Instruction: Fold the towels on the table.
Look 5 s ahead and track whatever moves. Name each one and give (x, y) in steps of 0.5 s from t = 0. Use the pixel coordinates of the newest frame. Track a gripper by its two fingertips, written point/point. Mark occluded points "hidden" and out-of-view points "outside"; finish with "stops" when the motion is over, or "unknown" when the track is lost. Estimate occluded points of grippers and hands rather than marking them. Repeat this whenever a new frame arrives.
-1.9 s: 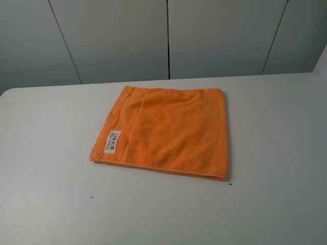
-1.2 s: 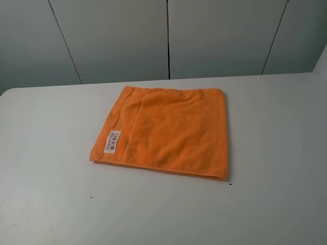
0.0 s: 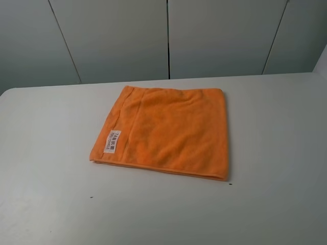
left gripper: outside (83, 124)/(68, 97) (82, 139)/(81, 109) (85, 152)/(86, 122) (91, 167)/(94, 136) (93, 168)/(96, 137) (95, 171)/(99, 141) (98, 172)/(102, 144) (99, 177)/(102, 149) stops
right gripper: outside (276, 153)/(307, 124) (235, 177)/(247, 142) (223, 187)/(229, 155) (218, 195)/(220, 163) (215, 192)/(217, 161) (215, 190)/(217, 160) (217, 189)/(219, 160) (217, 190)/(219, 161) (219, 194)/(220, 165) (213, 189)/(215, 161)

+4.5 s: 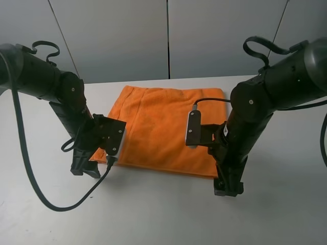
orange towel: (165, 132) (165, 132) (165, 131) (165, 131) (165, 131) (166, 132) (166, 132) (167, 128) (166, 121) (166, 114) (168, 109)
left gripper: (100, 177)/(103, 149) (101, 177)/(104, 149) (101, 177)/(104, 149) (102, 177)/(104, 150) (104, 174)/(106, 153) (109, 163)/(109, 157) (109, 157)/(109, 153) (106, 147)/(106, 144) (104, 128)/(104, 125) (105, 111)/(104, 107) (113, 99)/(113, 95)
right gripper: (219, 194)/(220, 165) (213, 189)/(215, 161) (212, 189)/(214, 162) (211, 190)/(213, 163) (209, 186)/(211, 165) (207, 172)/(208, 166) (211, 168)/(212, 164) (217, 155)/(217, 151) (216, 127)/(216, 123) (216, 101)/(216, 97) (220, 93)/(220, 89)

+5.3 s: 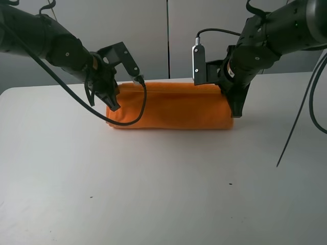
orange towel: (170, 106) (172, 108) (171, 109) (171, 109) (163, 107) stops
left gripper: (120, 92)/(119, 89) (125, 93)/(125, 90) (127, 94)/(126, 91) (127, 95)/(126, 92) (123, 101)/(114, 93) (112, 105)/(101, 96) (107, 108)/(83, 102) (109, 110)/(84, 107) (111, 114)/(87, 112) (112, 118)/(90, 117) (112, 118)/(90, 117)
right gripper: (222, 92)/(222, 89) (221, 95)/(221, 92) (219, 99)/(219, 95) (218, 101)/(219, 97) (226, 111)/(227, 97) (217, 104)/(226, 99) (206, 108)/(231, 101) (194, 102)/(225, 99) (191, 100)/(221, 100) (192, 100)/(221, 101) (194, 108)/(223, 108)

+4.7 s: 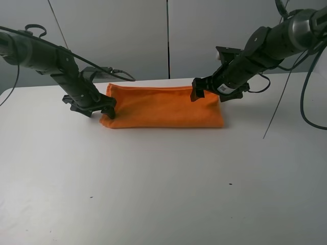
orange towel: (163, 107) (163, 107) (163, 107) (162, 107) (161, 108) (159, 109) (153, 107) (143, 106) (138, 106) (134, 105) (131, 107)
right gripper: (192, 101)/(222, 102) (195, 113)/(223, 114) (189, 110)/(221, 112) (182, 107)/(218, 111) (186, 109)/(207, 110) (188, 110)/(196, 109) (177, 101)/(184, 101) (156, 100)/(163, 100) (148, 96)/(155, 97) (141, 92)/(148, 94) (135, 99)/(142, 100)

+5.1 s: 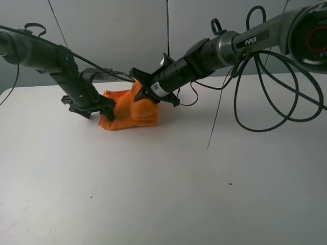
left gripper: (111, 120)/(89, 118) (107, 108)/(83, 104) (94, 76)/(66, 72) (86, 30)/(54, 27) (83, 26)/(50, 24) (70, 19)/(34, 17) (41, 31)/(9, 30) (2, 53)/(0, 54) outside outside outside
right gripper: (134, 101)/(142, 102) (134, 100)/(141, 101) (125, 100)/(141, 103) (97, 97)/(123, 106) (90, 92)/(120, 101) (128, 74)/(158, 76) (206, 66)/(239, 61) (261, 78)/(292, 79) outside outside outside

